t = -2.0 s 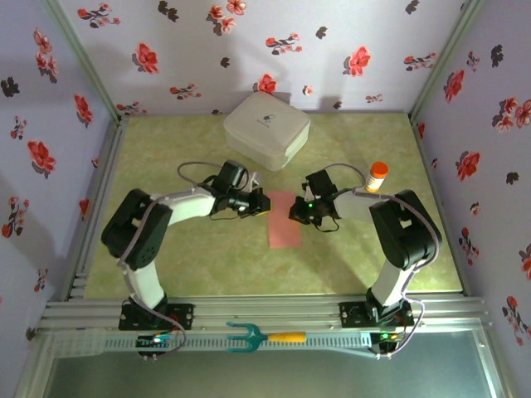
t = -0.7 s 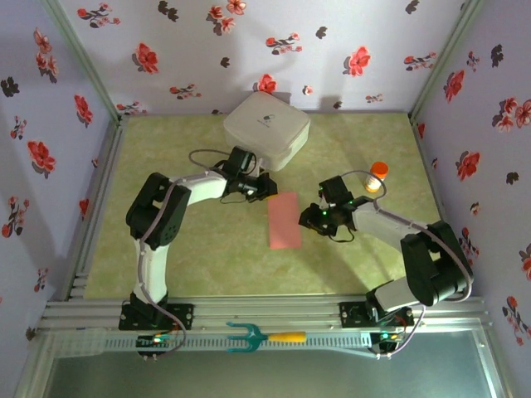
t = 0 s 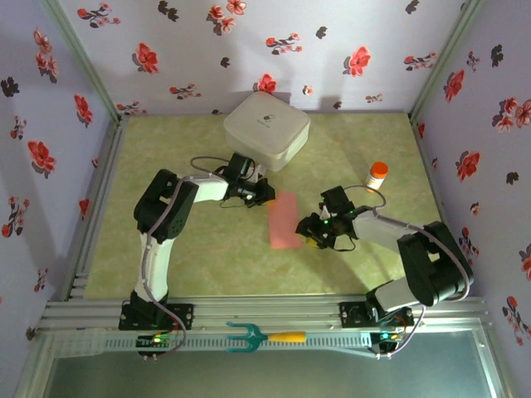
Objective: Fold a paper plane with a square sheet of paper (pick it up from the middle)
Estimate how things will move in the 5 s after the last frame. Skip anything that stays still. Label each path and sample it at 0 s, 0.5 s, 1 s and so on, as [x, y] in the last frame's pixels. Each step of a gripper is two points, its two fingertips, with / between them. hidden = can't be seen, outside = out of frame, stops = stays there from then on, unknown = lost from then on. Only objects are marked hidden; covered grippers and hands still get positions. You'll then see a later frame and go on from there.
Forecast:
robot's left gripper: [276, 200]/[276, 199] [276, 200]/[276, 200] [274, 202]/[274, 201] [273, 197]/[274, 196] [272, 221]/[273, 220] stops
robot's right gripper: [298, 234]/[307, 240] [296, 233]/[304, 240] [297, 240]/[305, 246] [299, 239]/[306, 244] [299, 238]/[306, 244] [297, 240]/[303, 245] [296, 239]/[303, 245] [297, 241]/[303, 247] [294, 236]/[301, 242] [287, 219]/[295, 225] [288, 220]/[292, 222]

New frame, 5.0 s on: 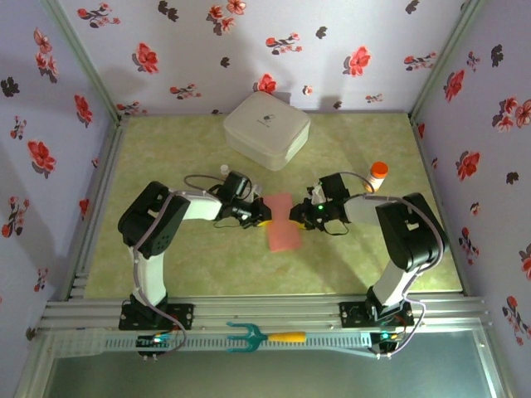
robot's left gripper: [272, 220]/[273, 220] [267, 204]/[275, 201] [274, 211]/[282, 213] [291, 230]/[299, 242] [287, 226]/[295, 241] [288, 228]/[293, 237] [291, 233]/[291, 233] [287, 224]/[288, 224] [288, 224]/[288, 224] [287, 223]/[287, 224] [283, 220]/[284, 220]
robot's right gripper: [288, 220]/[292, 222] [292, 218]/[292, 219] [291, 210]/[292, 212] [291, 211]/[293, 212] [291, 209]/[292, 211] [291, 209]/[292, 211] [290, 210]/[293, 212] [304, 205]/[310, 210] [302, 227]/[302, 228] [298, 235]/[298, 235] [301, 234]/[302, 234]

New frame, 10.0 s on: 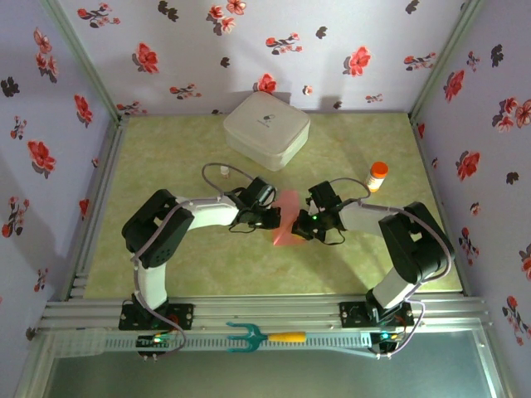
robot's right gripper: [294, 234]/[294, 234] [294, 233]/[294, 234] [294, 233]/[294, 234] [296, 224]/[297, 224] [290, 217]/[290, 217] [286, 216]/[286, 216] [287, 220]/[288, 220] [293, 214]/[293, 214] [299, 214]/[299, 214] [301, 204]/[302, 204] [288, 217]/[288, 217]

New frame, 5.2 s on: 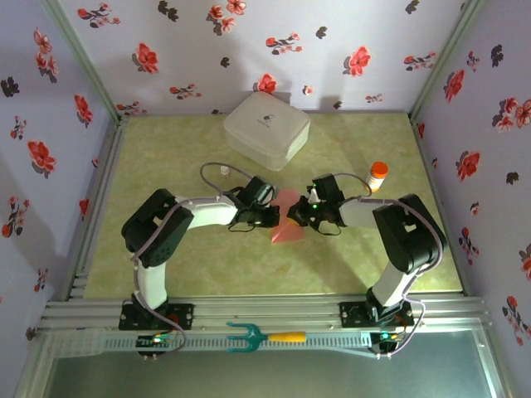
robot's left gripper: [276, 221]/[277, 221] [276, 221]/[277, 221] [273, 211]/[276, 211] [288, 224]/[289, 224] [287, 232]/[288, 232] [285, 235]/[285, 235] [281, 239]/[281, 239] [272, 245]/[273, 245] [285, 223]/[286, 223] [282, 230]/[282, 230] [282, 230]/[282, 230]

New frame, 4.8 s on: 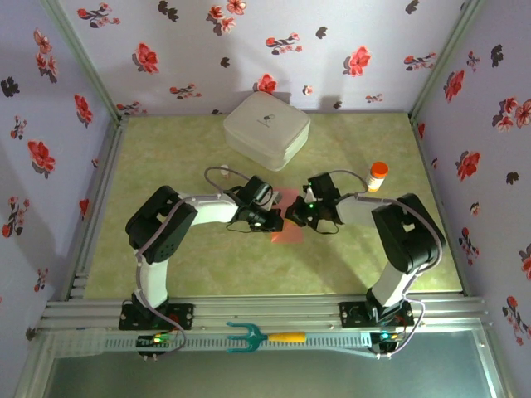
robot's left gripper: [282, 230]/[282, 230] [282, 230]/[282, 230] [282, 229]/[282, 229] [282, 229]/[282, 229] [282, 228]/[283, 228] [288, 221]/[289, 221] [283, 230]/[283, 230] [274, 238]/[275, 238] [271, 238]/[272, 238] [283, 224]/[283, 224] [280, 230]/[280, 230]
robot's right gripper: [286, 218]/[286, 218] [291, 219]/[291, 219] [304, 209]/[304, 209] [292, 213]/[292, 213] [296, 215]/[296, 215] [296, 215]/[296, 215] [296, 215]/[296, 215] [296, 215]/[296, 215] [296, 215]/[296, 215] [296, 215]/[296, 215] [290, 215]/[290, 215]

